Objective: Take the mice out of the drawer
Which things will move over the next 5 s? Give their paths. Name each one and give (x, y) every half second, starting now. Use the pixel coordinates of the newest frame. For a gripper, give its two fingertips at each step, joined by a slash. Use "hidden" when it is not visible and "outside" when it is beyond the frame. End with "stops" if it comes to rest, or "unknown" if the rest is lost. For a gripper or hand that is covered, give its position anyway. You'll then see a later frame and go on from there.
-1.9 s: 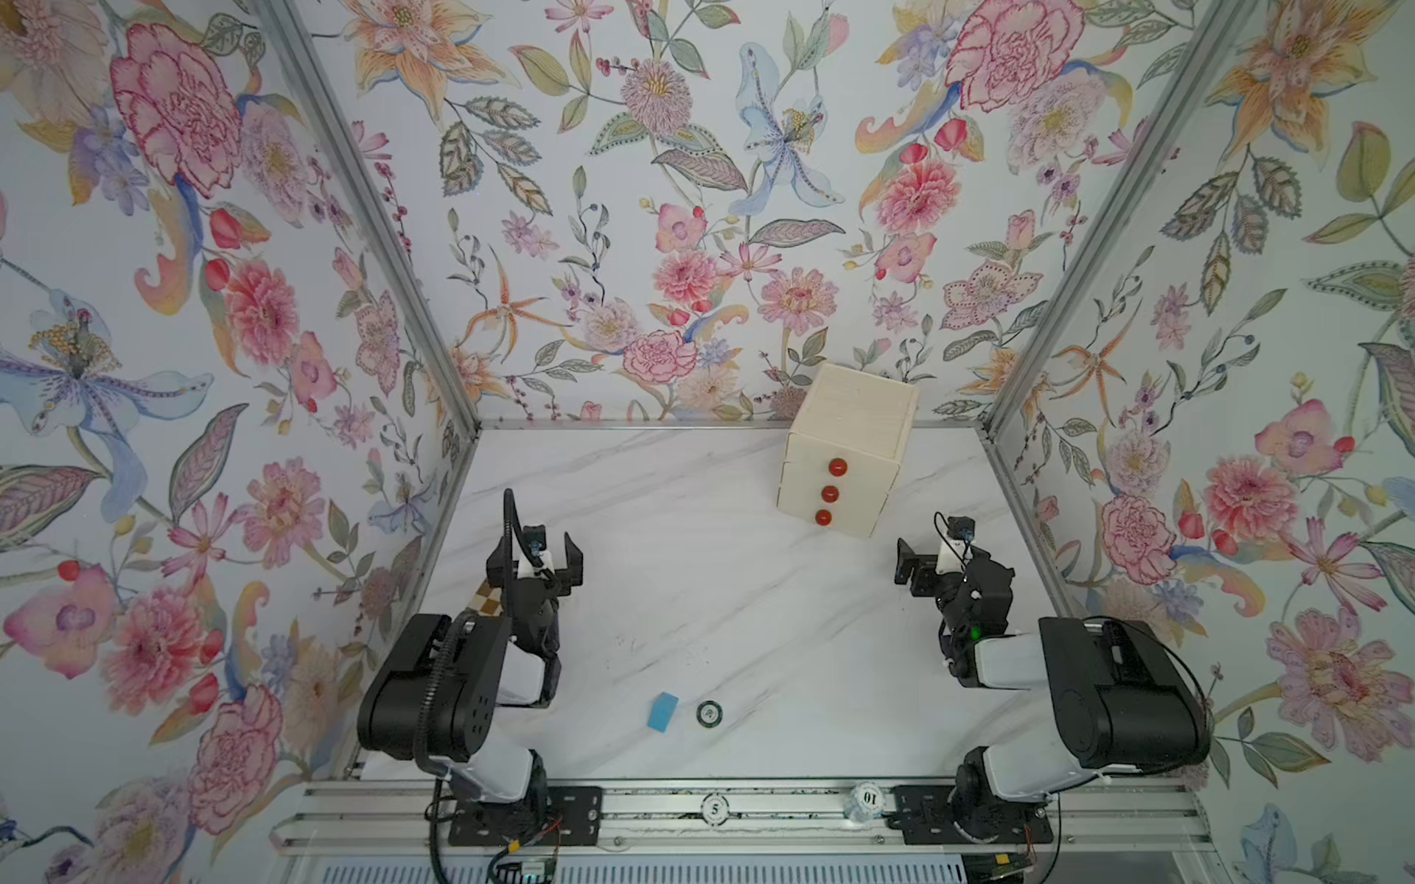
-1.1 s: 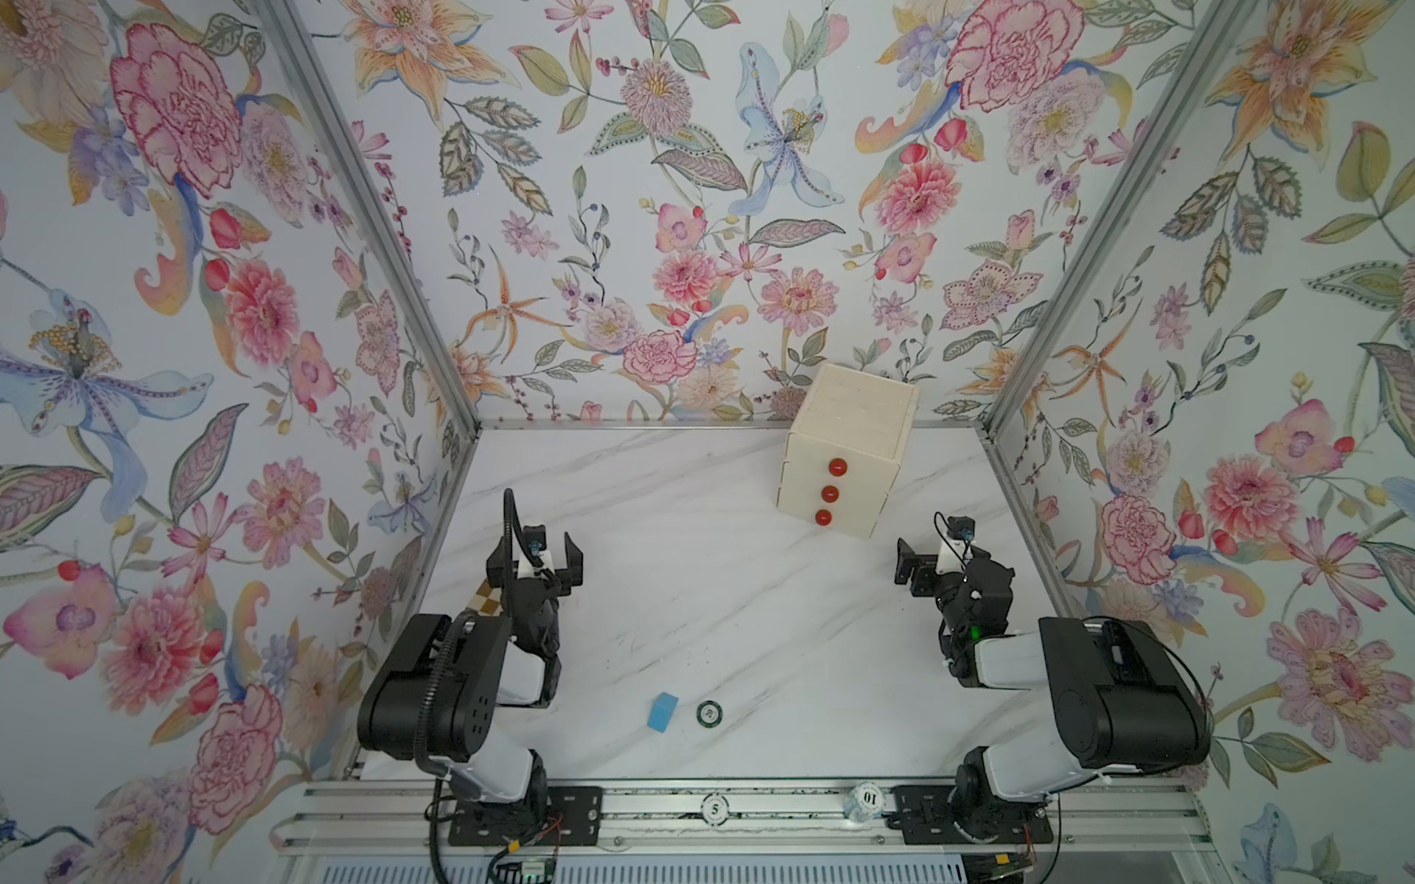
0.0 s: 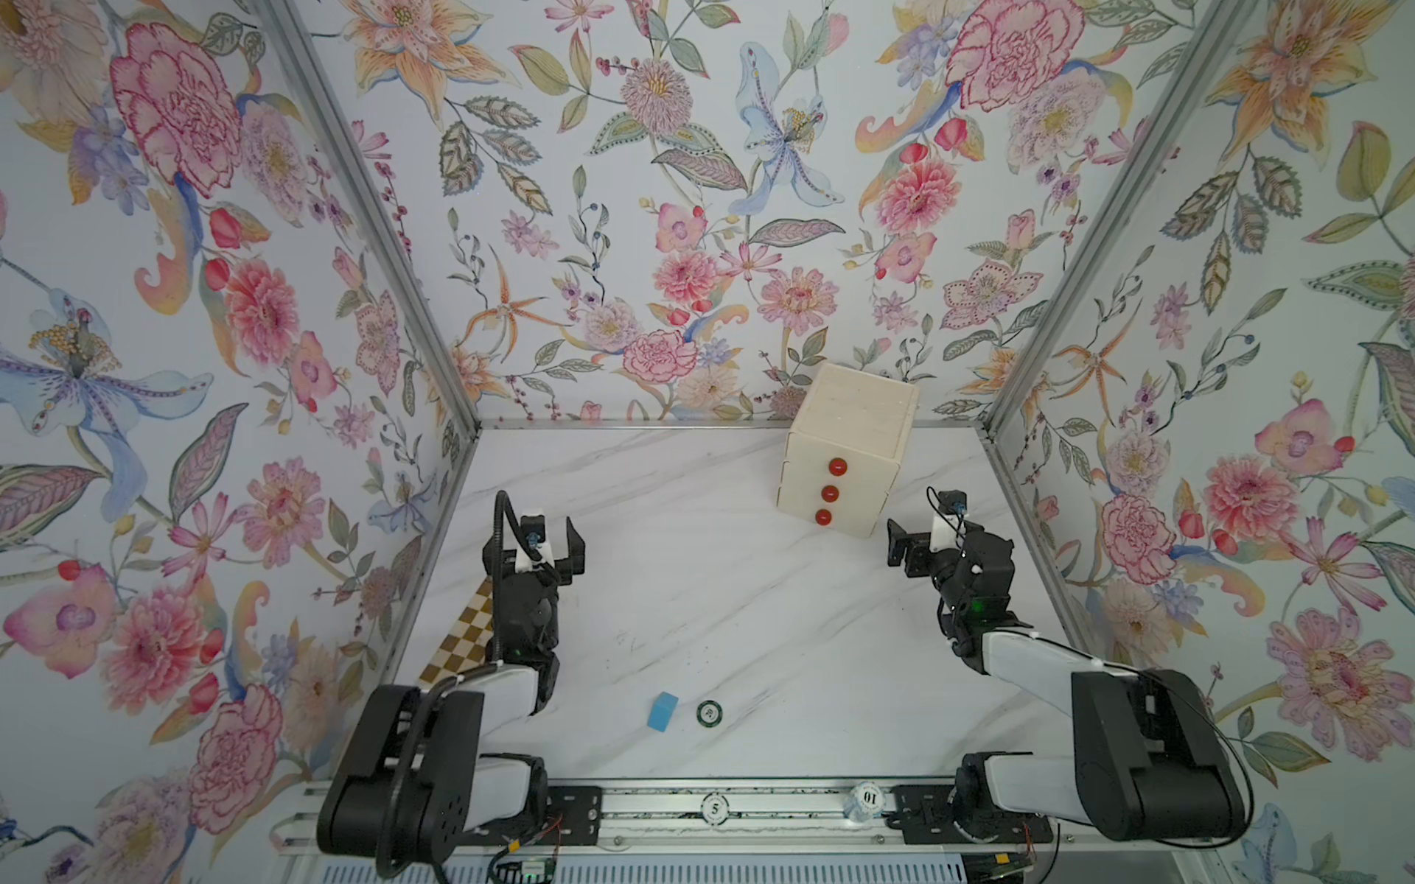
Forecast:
cream drawer cabinet with red knobs: (847, 449) (847, 449) (847, 449) (847, 449) (847, 449) (815, 456) (726, 473) (692, 483) (692, 484) (745, 486) (820, 488)
cream drawer with red knob: (851, 429) (851, 429) (851, 429) (851, 429) (851, 429) (818, 436) (727, 453) (692, 463) (692, 464) (747, 466) (827, 469)
robot's left gripper: (504, 523)/(567, 520) (618, 486)/(674, 485) (665, 518)/(709, 511) (716, 375)/(770, 381) (773, 403)/(815, 413) (773, 432)/(813, 441) (736, 491)/(783, 493) (619, 411)/(678, 411) (590, 430)/(644, 431) (688, 481)/(739, 486) (750, 404)/(804, 422)
robot's right gripper: (890, 523)/(945, 519) (781, 534)/(825, 531) (819, 500)/(863, 517) (897, 417)/(948, 443) (874, 419)/(918, 437) (839, 428)/(880, 432) (759, 468)/(793, 461) (818, 452)/(864, 458) (807, 478)/(853, 489) (869, 453)/(912, 479) (906, 458)/(948, 491)

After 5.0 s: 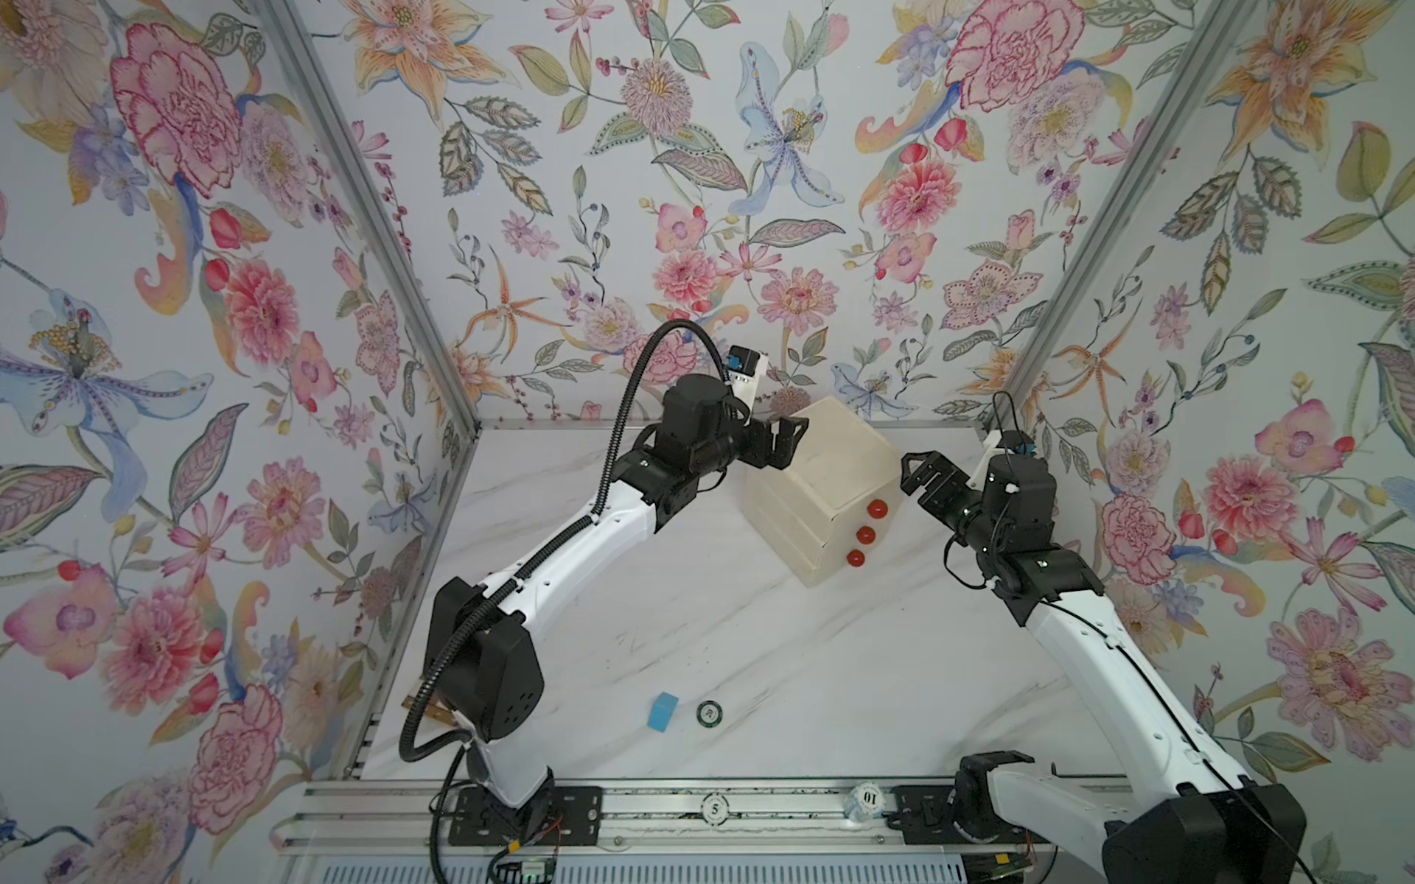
cream drawer cabinet with red knobs: (820, 488) (820, 488) (811, 488) (750, 509) (696, 528) (658, 535) (645, 519) stops
cream drawer with red knob: (827, 469) (827, 469) (817, 469) (751, 488) (696, 506) (658, 513) (645, 495) stops
robot's left gripper: (750, 404)/(804, 422) (752, 414)/(795, 433) (757, 447)/(794, 462) (684, 497)/(729, 501) (608, 510)/(660, 502) (592, 518)/(645, 508) (580, 495)/(632, 484) (560, 443)/(626, 441) (647, 448)/(708, 459) (636, 463)/(695, 465) (627, 463)/(685, 461)
robot's right gripper: (906, 458)/(948, 491) (878, 466)/(917, 494) (845, 469)/(882, 489) (764, 474)/(801, 478) (704, 505)/(739, 503) (685, 500)/(719, 500) (669, 481)/(704, 482) (741, 444)/(768, 445) (734, 484)/(746, 484) (706, 507)/(714, 507) (705, 498)/(709, 499)

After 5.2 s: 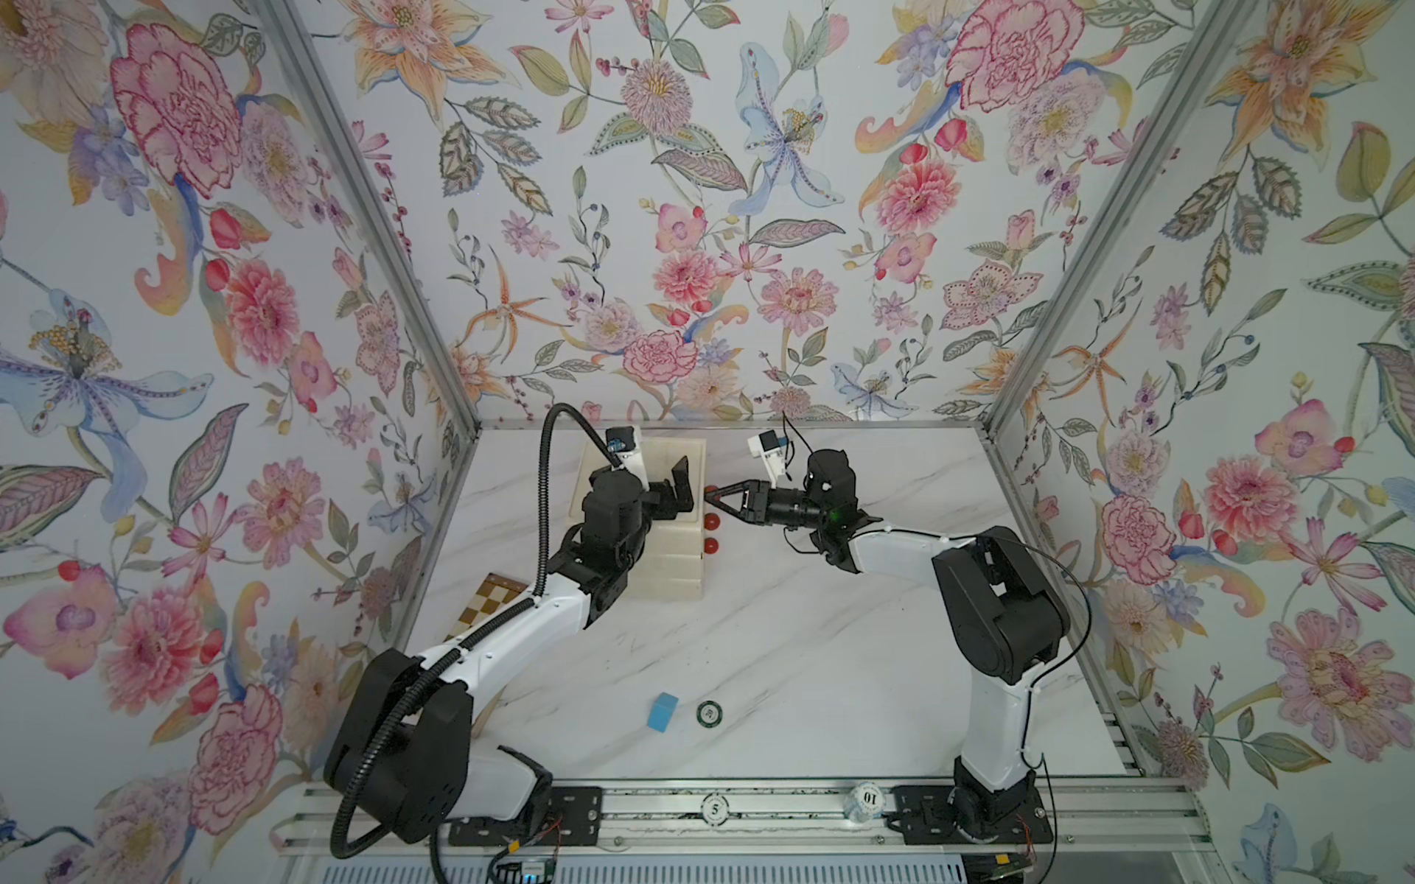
cream drawer with red knob: (641, 493) (747, 488) stops
robot's right gripper: (708, 496)/(712, 497) (797, 482)/(801, 485) (787, 494)/(791, 497) (795, 471)/(813, 476) (736, 416)/(769, 428) (732, 442)/(765, 465) (720, 460)/(756, 486) (727, 469)/(763, 495) (724, 471)/(759, 494) (719, 479)/(750, 492) (715, 468)/(749, 473)

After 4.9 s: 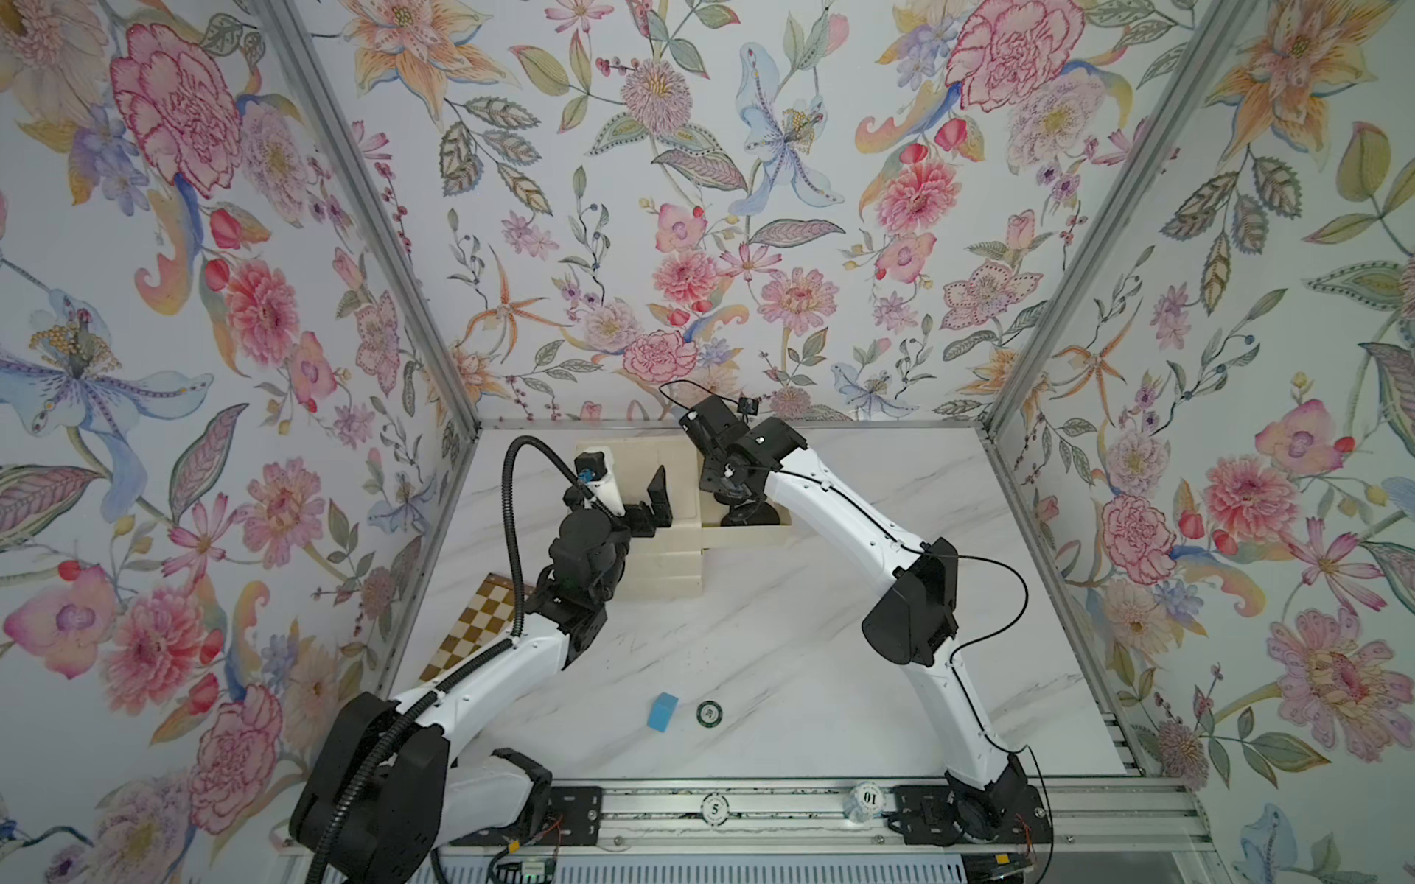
black computer mouse: (736, 480) (768, 441) (895, 446) (882, 530) (873, 539) stops
robot's right gripper: (716, 474)/(749, 480) (739, 417)/(774, 424) (876, 444)/(908, 451) (866, 531)/(894, 534) (859, 541)/(886, 542) (855, 541)/(887, 541) (852, 539)/(894, 539) (859, 499)/(908, 502) (786, 417)/(832, 416) (732, 452)/(774, 470) (731, 488)/(776, 503)

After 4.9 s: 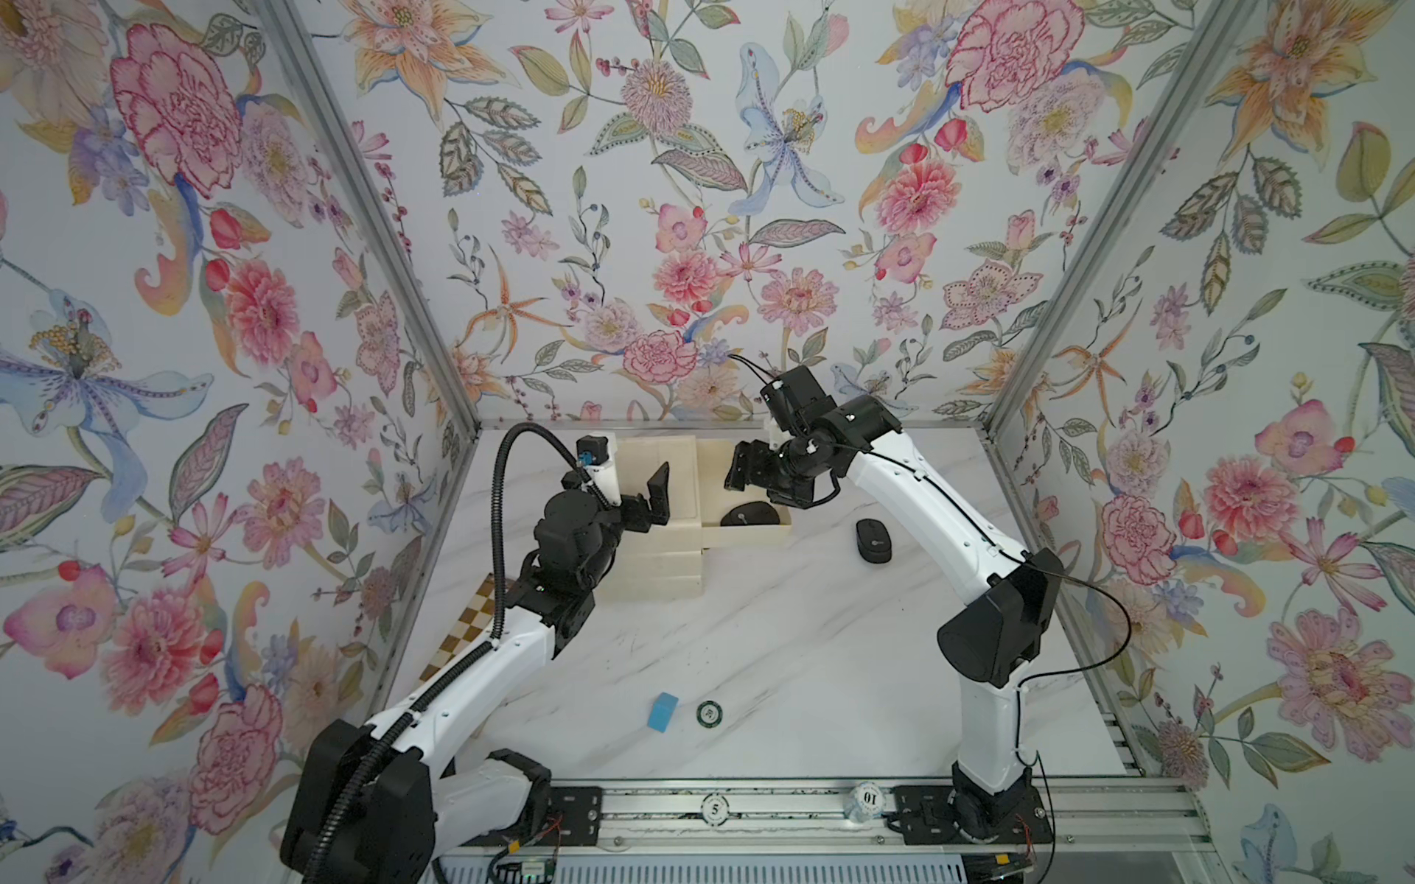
robot's left gripper: (605, 459)/(665, 465) (605, 465)/(664, 470) (596, 468)/(656, 471) (589, 469)/(649, 471) (583, 469)/(644, 470) (578, 473)/(638, 473) (576, 478)/(636, 475) (563, 476)/(624, 467) (564, 471)/(625, 458) stops
robot's right gripper: (727, 484)/(771, 498) (722, 495)/(767, 511) (709, 484)/(753, 503) (721, 497)/(767, 514) (709, 493)/(756, 512) (700, 484)/(748, 490) (732, 498)/(764, 471) (740, 515)/(757, 482) (744, 537)/(749, 500) (739, 528)/(744, 496) (735, 494)/(747, 464)

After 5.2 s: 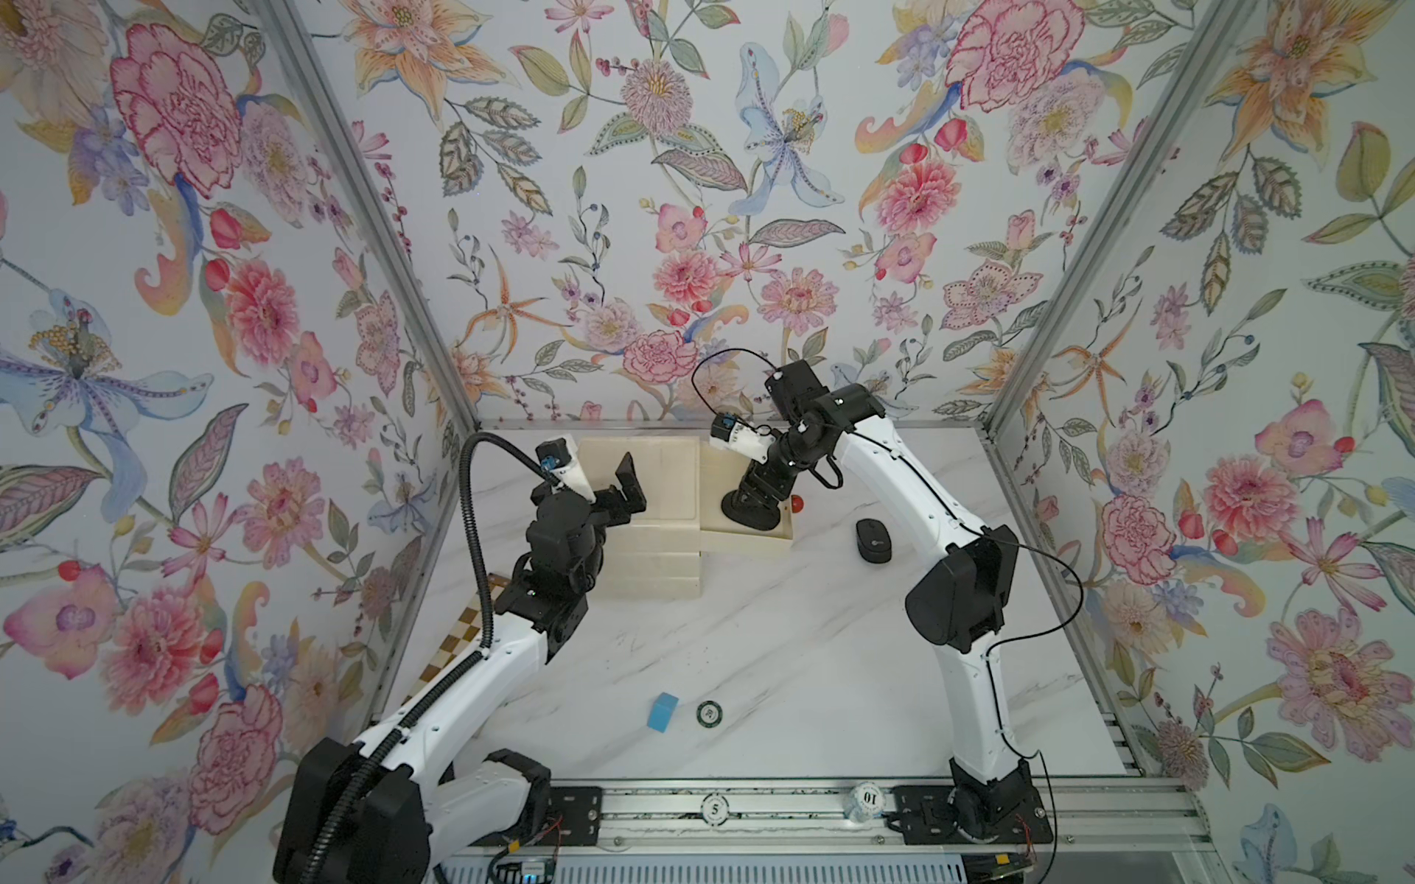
robot's right gripper: (737, 504)/(751, 474) (733, 519)/(745, 491) (731, 520)/(745, 487) (732, 516)/(744, 491) (722, 469)/(738, 449) (730, 501)/(752, 471) (741, 509)/(759, 474) (742, 515)/(756, 484) (740, 504)/(750, 482) (734, 514)/(748, 483) (734, 514)/(751, 481)

